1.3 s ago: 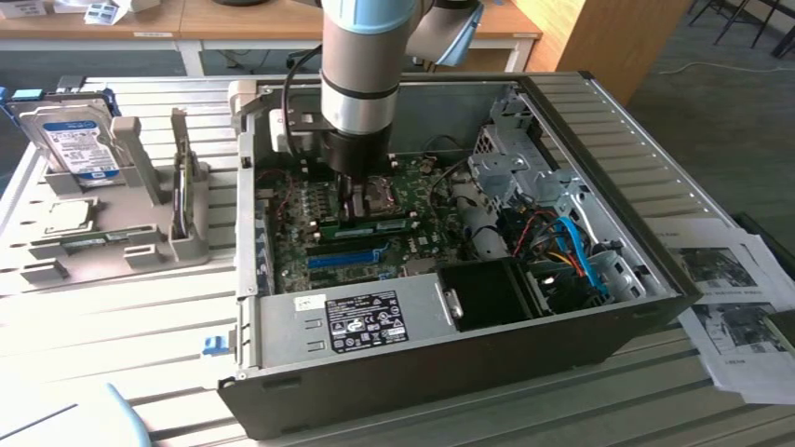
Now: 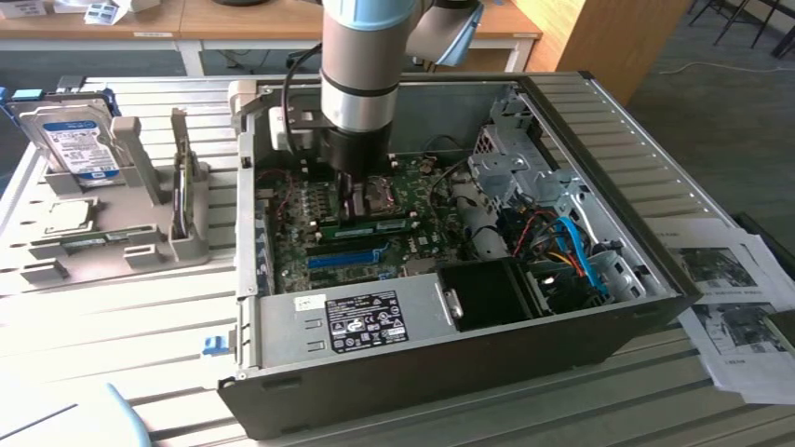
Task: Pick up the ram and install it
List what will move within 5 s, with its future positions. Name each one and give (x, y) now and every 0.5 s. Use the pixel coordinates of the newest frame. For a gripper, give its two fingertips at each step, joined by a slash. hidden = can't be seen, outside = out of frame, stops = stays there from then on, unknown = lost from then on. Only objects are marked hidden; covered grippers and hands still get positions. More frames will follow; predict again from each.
black robot gripper: (348, 227)/(348, 223) (348, 224)/(348, 220) (348, 221)/(348, 217) (348, 217)/(348, 214) (348, 214)/(348, 210) (348, 210)/(348, 206) (348, 204)/(348, 200) (348, 196)/(348, 193) (349, 189)/(349, 185) (349, 181)/(349, 178) (350, 176)/(350, 173)

